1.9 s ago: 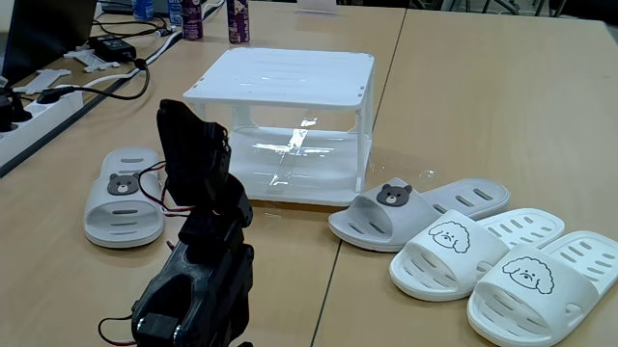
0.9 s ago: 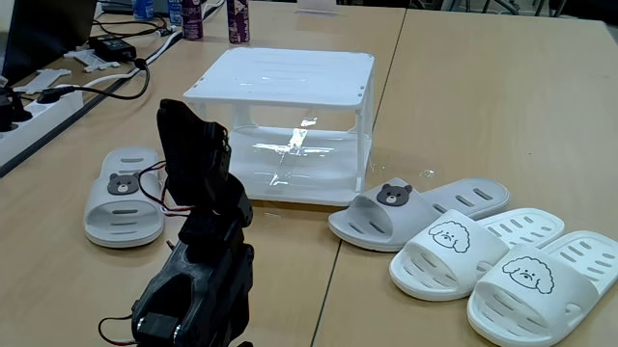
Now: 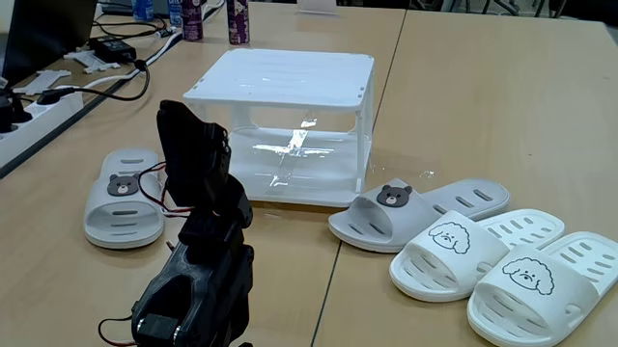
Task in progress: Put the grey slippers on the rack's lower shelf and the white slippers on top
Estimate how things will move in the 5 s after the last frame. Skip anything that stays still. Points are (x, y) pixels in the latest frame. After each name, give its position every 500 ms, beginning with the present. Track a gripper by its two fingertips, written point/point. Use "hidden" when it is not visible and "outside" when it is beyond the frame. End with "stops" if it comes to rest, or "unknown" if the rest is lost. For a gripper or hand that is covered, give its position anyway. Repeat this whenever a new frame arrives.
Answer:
grey bear slipper: (126, 198) (126, 198) (126, 198) (126, 198) (126, 198) (126, 198) (126, 195) (130, 185) (134, 174) (230, 187) (232, 164)
gripper: (167, 104)/(167, 104) (167, 104)/(167, 104) (255, 55)/(255, 55) (231, 180)/(231, 180) (108, 200)/(108, 203) (122, 171)/(121, 186) (120, 181)/(119, 203) (123, 161)/(123, 162) (137, 137)/(137, 138) (225, 146)/(225, 146) (230, 123)/(230, 124)

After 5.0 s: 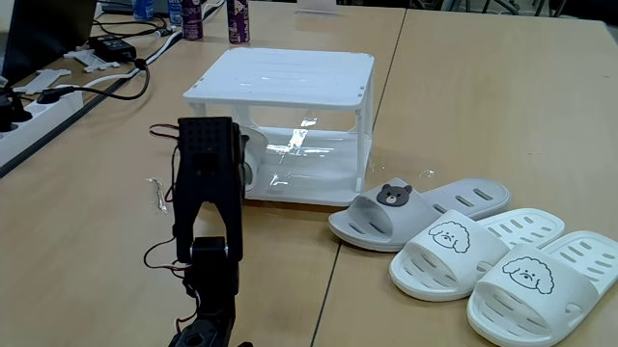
grey bear slipper: (232, 164) (237, 156) stops
grey bear slipper: (417, 214) (417, 214) (417, 214) (417, 214) (417, 214) (417, 214) (420, 213) (429, 196) (413, 177) (357, 183) (295, 194)
gripper: (230, 123)/(230, 124) (242, 111)/(242, 112) (235, 127)/(231, 148) (230, 132)/(226, 155) (242, 168)/(242, 168) (364, 181)/(360, 197) (392, 179)/(387, 200) (424, 174)/(424, 174) (417, 105)/(417, 106) (336, 152)/(336, 153) (282, 156)/(282, 156)

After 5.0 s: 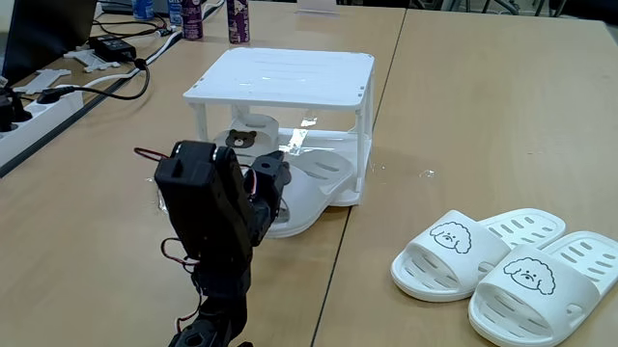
grey bear slipper: (295, 194) (295, 174) (309, 158) (318, 158) stops
white puppy slipper: (474, 254) (474, 254) (474, 254) (474, 254) (474, 254) (474, 254) (474, 254) (475, 253) (458, 217) (411, 126) (364, 36)
gripper: (282, 156)/(282, 156) (286, 135)/(286, 136) (304, 119)/(304, 120) (312, 124)/(308, 141) (303, 136)/(297, 160) (311, 155)/(311, 155) (408, 243)/(407, 244) (448, 231)/(443, 251) (483, 216)/(477, 234) (501, 147)/(501, 148) outside

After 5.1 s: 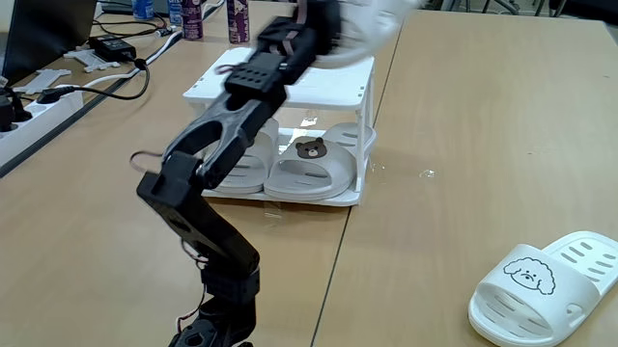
white puppy slipper: (354, 18) (201, 25) (213, 42) (248, 61) stops
white puppy slipper: (547, 288) (547, 288) (547, 288) (547, 288) (547, 288) (547, 288) (547, 288) (547, 288) (547, 288) (549, 255) (555, 171)
gripper: outside outside (238, 21)/(237, 22) (255, 30)/(251, 56) (250, 34)/(245, 63) (290, 79)/(290, 79) (376, 219)/(376, 220) (491, 272)/(488, 284) (531, 267)/(525, 290) (548, 257)/(542, 278) (571, 195)/(571, 196)

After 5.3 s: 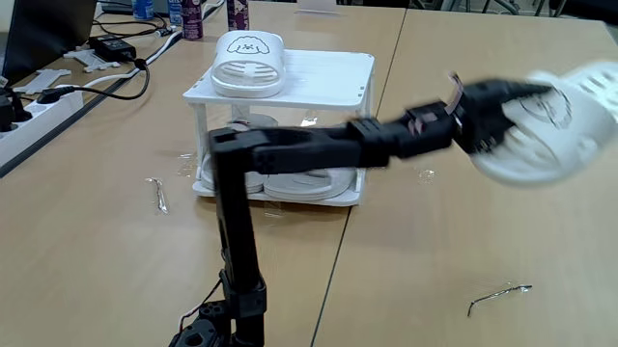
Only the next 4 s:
white puppy slipper: (248, 64) (248, 64) (248, 64) (243, 64) (227, 64) stops
white puppy slipper: (558, 121) (472, 97) (385, 73) (320, 64) (306, 63) (310, 68) stops
gripper: (547, 83)/(546, 85) outside outside/(348, 0) (322, 35)/(322, 36) (318, 37)/(317, 38) (330, 48)/(325, 67) (342, 55)/(336, 75) (350, 8)/(350, 8) (239, 29)/(239, 29)

